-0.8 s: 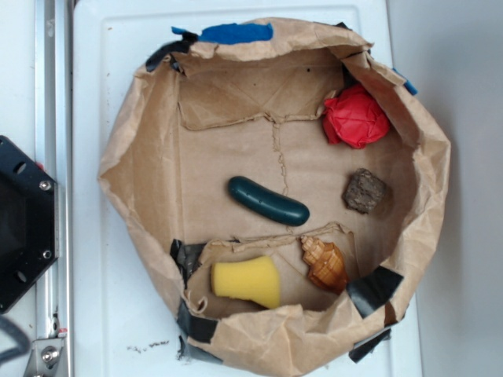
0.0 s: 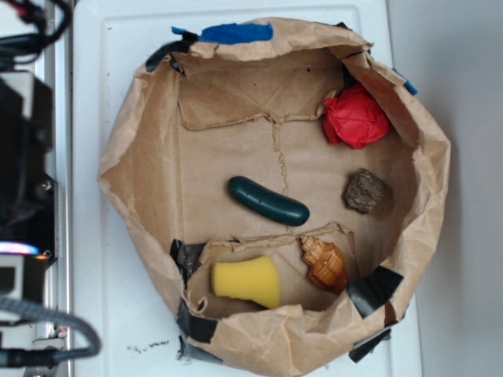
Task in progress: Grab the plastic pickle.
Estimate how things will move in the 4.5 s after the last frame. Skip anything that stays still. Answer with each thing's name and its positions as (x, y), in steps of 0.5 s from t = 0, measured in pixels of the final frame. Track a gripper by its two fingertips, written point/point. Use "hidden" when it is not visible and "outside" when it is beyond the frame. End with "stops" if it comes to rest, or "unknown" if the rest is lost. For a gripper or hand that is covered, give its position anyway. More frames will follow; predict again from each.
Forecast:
dark green plastic pickle: (269, 202) (269, 202) (269, 202) hidden hidden (269, 202) hidden hidden hidden (245, 129)
black robot gripper: outside (211, 110)/(198, 216) (251, 118)/(240, 218) (275, 121)/(266, 214) (308, 126)/(299, 202) (318, 122)/(303, 182) (298, 150)/(285, 199) (279, 183)/(270, 219) (265, 179)/(259, 209) (250, 108)/(244, 147)

